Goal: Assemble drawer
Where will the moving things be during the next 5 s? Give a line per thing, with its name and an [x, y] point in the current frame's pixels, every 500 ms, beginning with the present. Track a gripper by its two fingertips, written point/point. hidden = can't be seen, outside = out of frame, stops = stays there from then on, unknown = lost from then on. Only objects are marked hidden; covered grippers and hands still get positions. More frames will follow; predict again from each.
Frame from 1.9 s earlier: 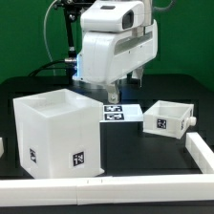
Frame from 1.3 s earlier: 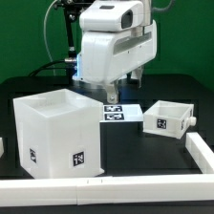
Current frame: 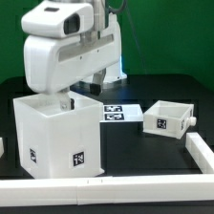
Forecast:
large white drawer housing: [58, 134] [58, 134] [76, 134] [92, 132] [108, 130] [115, 133] [126, 132] [120, 134] [152, 134] [149, 134] [175, 138]
gripper: [69, 107]/[92, 94] [77, 109]/[88, 102] [88, 103]/[89, 102] [107, 101]/[108, 100] [125, 98]/[127, 98] [130, 103]/[131, 102] [125, 100]/[125, 99] [107, 102]/[107, 101] [130, 105]/[128, 105] [121, 108]/[119, 107] [144, 115]/[142, 115]

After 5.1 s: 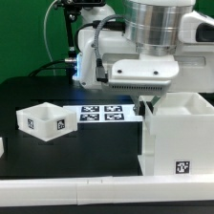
gripper: [145, 115]/[143, 115] [145, 116]/[138, 116] [136, 88]/[96, 86] [128, 71]/[85, 69] [131, 64]/[96, 71] [136, 52]/[112, 65] [109, 9]/[112, 28] [111, 3]/[122, 23] [104, 37]/[119, 47] [105, 48]/[120, 57] [129, 62]/[149, 63]

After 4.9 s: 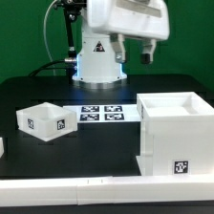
small white drawer with knob: hidden hidden hidden hidden hidden hidden hidden [136, 105] [116, 106] [75, 115] [60, 127]
gripper: [120, 62]/[140, 64] [140, 69]/[155, 70] [152, 89]/[172, 85] [158, 95]/[178, 90] [160, 121]/[180, 113] [165, 123]/[181, 116] [170, 118]/[172, 117] [137, 106]/[138, 106] [123, 108]/[123, 108] [88, 119]/[87, 118] [82, 126]/[81, 125]

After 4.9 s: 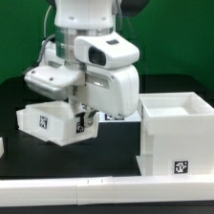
small white drawer with knob: [62, 123] [52, 141] [42, 147] [42, 148] [42, 149] [42, 149] [42, 149] [42, 149] [42, 149] [42, 149] [59, 143]
gripper: [85, 122]/[84, 121] [81, 139]/[80, 139] [69, 145]/[68, 144] [78, 147]/[58, 142] [60, 126]/[26, 114] [53, 134]/[31, 118] [42, 132]/[45, 116] [30, 126]/[54, 115] [33, 126]/[68, 117] [46, 127]/[83, 124] [56, 130]/[88, 131]

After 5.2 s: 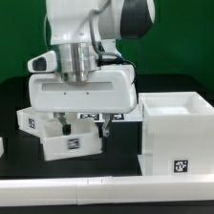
gripper: [69, 134]/[101, 135] [69, 135]/[101, 136] [73, 123]/[108, 122] [70, 123]/[106, 121] [65, 121]/[99, 119] [79, 123]/[112, 119] [80, 128]/[110, 122] [78, 130]/[107, 124] [82, 135]/[100, 131] [90, 133]/[92, 133] [83, 132]/[85, 131]

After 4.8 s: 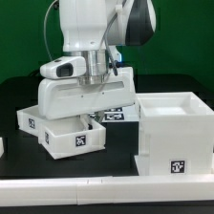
large white drawer housing: [176, 139] [176, 139] [176, 139] [176, 139] [176, 139] [176, 139] [176, 139] [177, 139] [178, 139] [179, 138] [180, 137]
small white drawer with knob: [72, 136] [68, 140] [65, 144] [76, 147] [91, 149] [97, 151] [112, 151] [117, 151] [122, 157] [129, 160] [137, 159]
gripper: [90, 133]/[92, 133] [76, 134]/[78, 134] [77, 135]/[78, 134] [85, 138]/[86, 137] [97, 142]/[97, 141] [95, 143]/[95, 142] [99, 143]/[99, 142] [106, 143]/[106, 142] [108, 149]/[108, 148] [114, 151]/[114, 150] [126, 150]/[125, 149]

